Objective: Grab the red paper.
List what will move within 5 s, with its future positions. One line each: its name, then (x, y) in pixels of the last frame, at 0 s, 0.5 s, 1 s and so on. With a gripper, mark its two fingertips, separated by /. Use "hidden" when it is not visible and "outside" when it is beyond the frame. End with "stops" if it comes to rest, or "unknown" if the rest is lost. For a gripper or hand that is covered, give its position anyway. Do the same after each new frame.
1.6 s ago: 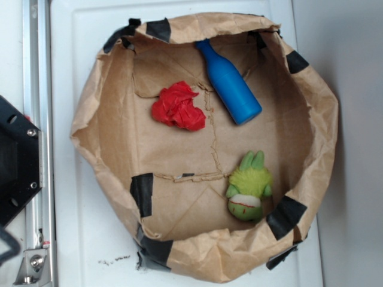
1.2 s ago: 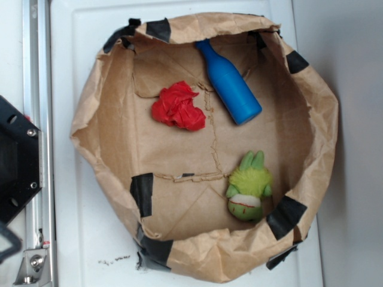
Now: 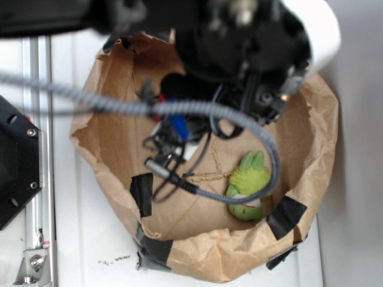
robot's right gripper: (236, 107)/(187, 168) (239, 132)/(188, 173) (204, 149)/(158, 185) (196, 158)/(150, 192) (187, 139)/(145, 181) (246, 85)/(202, 134) (262, 68)/(219, 115) (218, 107)/(168, 151) (215, 108)/(166, 153) (215, 108)/(166, 153) (217, 111)/(170, 155)

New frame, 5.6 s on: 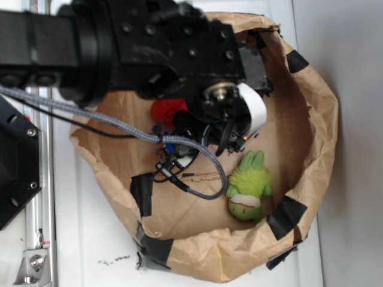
crumpled red paper: (178, 107) (178, 107) (178, 107) (178, 107) (178, 107) (176, 109) (175, 104) (177, 98) (174, 103) (183, 111) (181, 126)
blue plastic bottle: hidden hidden hidden (232, 86) (232, 86) (240, 85) (249, 81) (252, 79) (241, 84) (229, 91) hidden
robot's right gripper: (234, 132)/(192, 170) (236, 134)/(195, 171) (229, 131)/(189, 169) (210, 115)/(171, 153) (211, 110)/(173, 149) (209, 109)/(172, 148) (212, 126)/(182, 157) (212, 128)/(195, 146) (204, 129)/(189, 147) (214, 129)/(212, 157) (215, 132)/(218, 161)

